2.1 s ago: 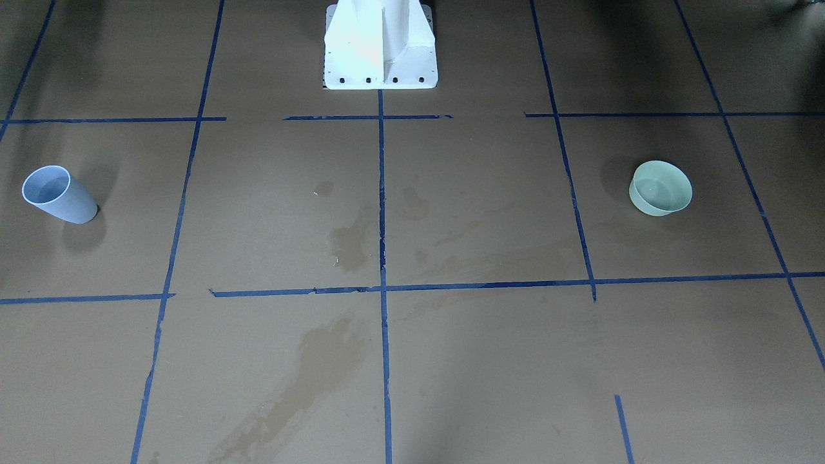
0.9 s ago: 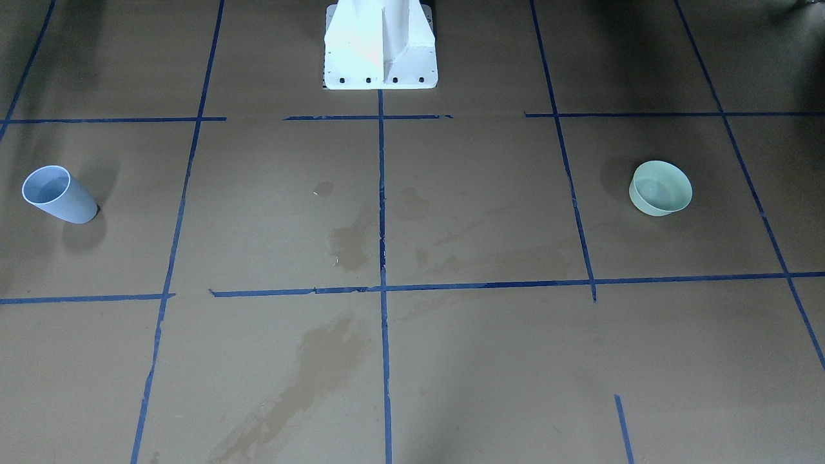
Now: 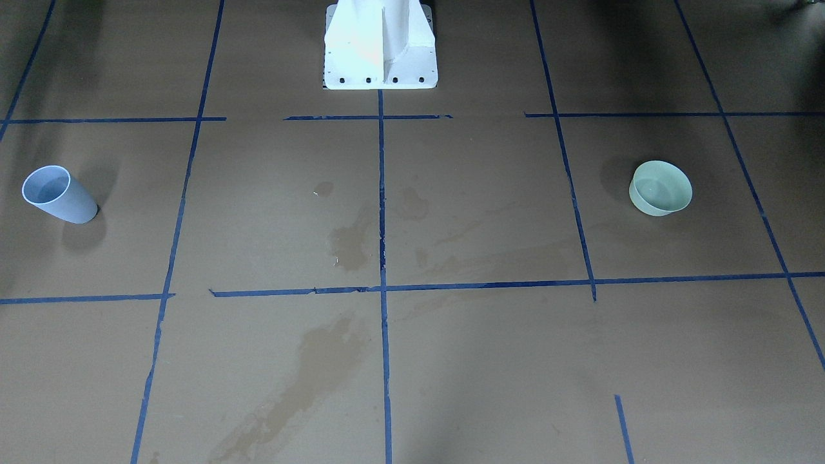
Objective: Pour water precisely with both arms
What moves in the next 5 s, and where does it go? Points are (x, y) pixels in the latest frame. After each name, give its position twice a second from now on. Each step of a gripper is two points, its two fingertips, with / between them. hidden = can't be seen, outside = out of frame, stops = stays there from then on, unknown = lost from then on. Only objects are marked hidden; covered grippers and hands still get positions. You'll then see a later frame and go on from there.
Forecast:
pale green bowl: (660, 188) (660, 188) (660, 188) (660, 188) (660, 187) (647, 187) (547, 189) (448, 191) (378, 192) stops
robot's left gripper: outside outside/(816, 172) (775, 178)/(736, 178) (717, 177)/(679, 178) (702, 181)/(672, 182) (682, 185)/(678, 185) (620, 188)/(619, 188) (464, 182)/(463, 182) (402, 189)/(401, 189) (402, 190)/(401, 190) (412, 190)/(400, 191)

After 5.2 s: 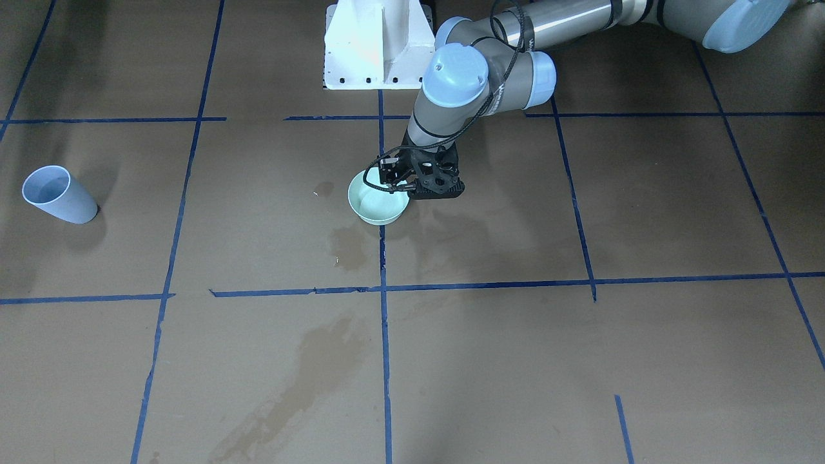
robot's left gripper: (419, 188)/(394, 189) (451, 170)/(407, 169) (463, 170)/(418, 169) (470, 171)/(425, 171) (474, 170)/(429, 170) stops
robot's right gripper: outside outside (19, 162)/outside (29, 147)/outside (22, 142)/outside (39, 145)/outside (60, 148)/(13, 166) (80, 158)/(30, 173) (78, 165)/(28, 175) (77, 168)/(25, 176) (80, 172)/(27, 178)

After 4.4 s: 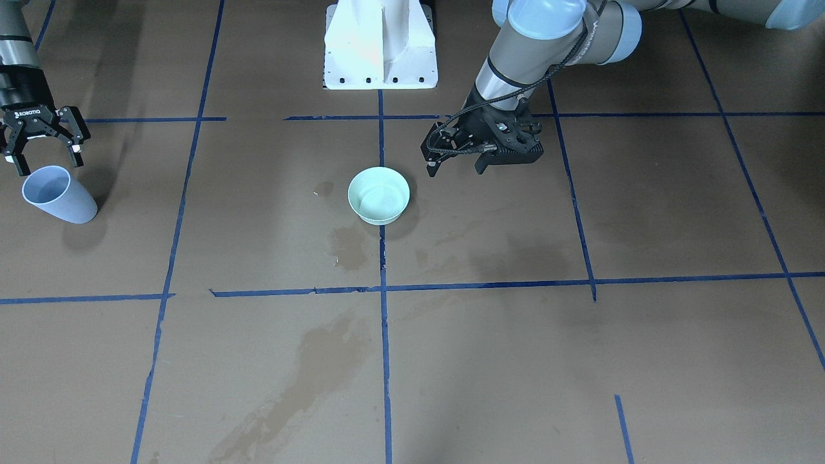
robot's right gripper: (78, 167)/(28, 175) (78, 171)/(25, 178) (86, 173)/(34, 180) (88, 179)/(36, 185) (93, 184)/(42, 190) (97, 190)/(47, 195) (99, 189)/(50, 195) (98, 191)/(49, 197) (91, 195)/(40, 200) stops

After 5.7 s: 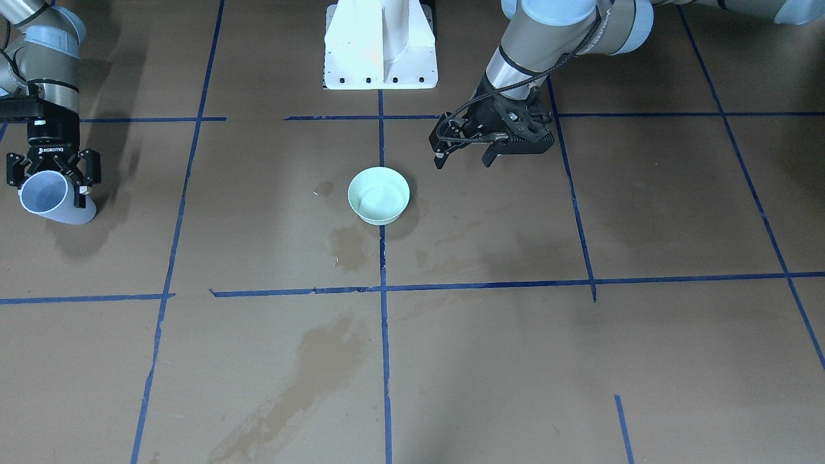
light blue cup: (57, 197) (80, 190) (111, 185) (165, 185) (226, 178) (287, 172) (322, 169) stops
robot's right gripper: (83, 206)/(36, 210) (93, 203)/(47, 206) (160, 190)/(113, 198) (249, 193)/(204, 201) (317, 179)/(276, 186) (347, 169)/(311, 170) (342, 176)/(315, 171) (341, 181)/(318, 175) (342, 181)/(321, 174) stops

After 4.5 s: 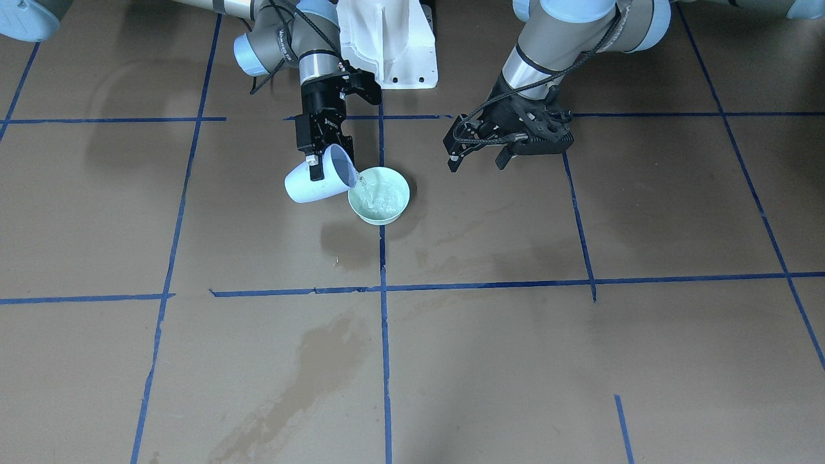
light blue cup: (320, 175) (321, 171) (322, 166) (283, 168) (215, 177) (162, 189) (109, 201) (58, 213) (52, 216) (45, 220) (35, 219)
robot's right gripper: (343, 181)/(323, 174) (348, 177)/(324, 171) (353, 168)/(318, 169) (320, 172)/(279, 179) (237, 179)/(196, 188) (146, 186)/(101, 193) (95, 203)/(50, 208) (84, 222)/(39, 225) (76, 230)/(31, 232) (71, 230)/(25, 232) (59, 225)/(8, 229)

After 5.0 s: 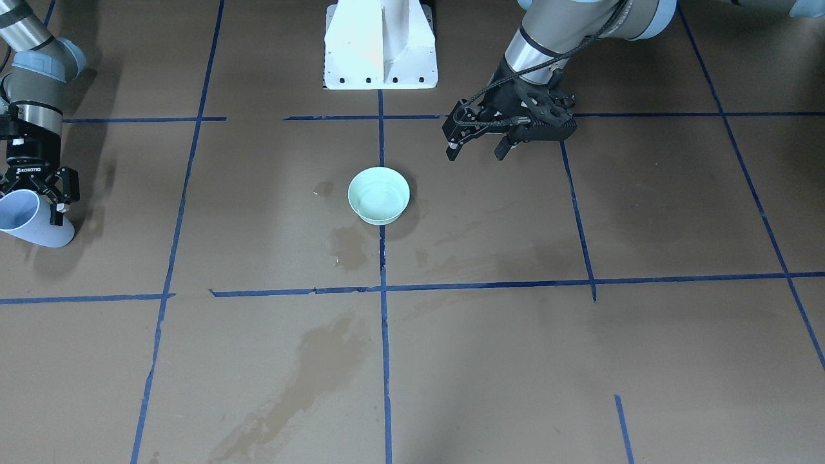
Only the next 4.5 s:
robot's left gripper: (495, 158)/(450, 159) (495, 157)/(450, 157) (495, 157)/(451, 158) (494, 157)/(450, 158) (496, 158)/(452, 159) (503, 162)/(460, 164) (502, 164)/(459, 168) (478, 160)/(436, 162) (447, 166)/(405, 169) (433, 179)/(393, 184)
robot's right gripper: (59, 224)/(9, 229) (65, 219)/(12, 225) (59, 210)/(4, 218) (50, 206)/outside (33, 211)/outside outside outside outside outside outside

